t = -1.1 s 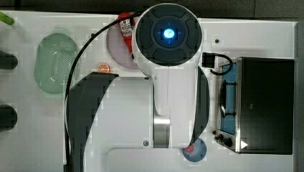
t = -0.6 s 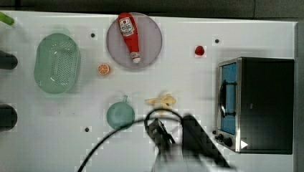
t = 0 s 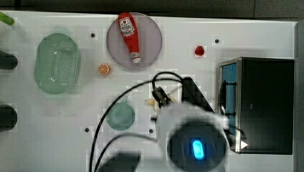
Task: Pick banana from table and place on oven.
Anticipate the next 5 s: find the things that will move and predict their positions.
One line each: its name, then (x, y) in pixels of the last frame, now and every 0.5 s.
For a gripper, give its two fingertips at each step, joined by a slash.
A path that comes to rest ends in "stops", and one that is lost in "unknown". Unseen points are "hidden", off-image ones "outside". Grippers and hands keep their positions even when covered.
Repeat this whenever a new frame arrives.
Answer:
peeled yellow banana: (162, 102) (162, 102) (162, 102) (162, 102) hidden hidden hidden (187, 93) hidden hidden hidden
gripper: (179, 126)/(162, 99) (170, 122)/(158, 103) (171, 110)/(159, 93) (169, 116)/(159, 100) (165, 105)/(162, 99) (167, 105)/(162, 98) (169, 96)/(163, 86) (207, 92)/(200, 79) (267, 103)/(260, 93) (285, 120)/(278, 110) (279, 119)/(266, 103)

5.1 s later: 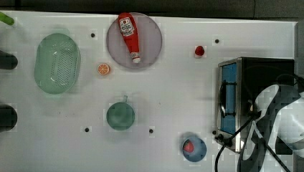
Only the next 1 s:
gripper: (277, 123)/(262, 104) (290, 118)/(270, 97) (249, 112)/(226, 85)

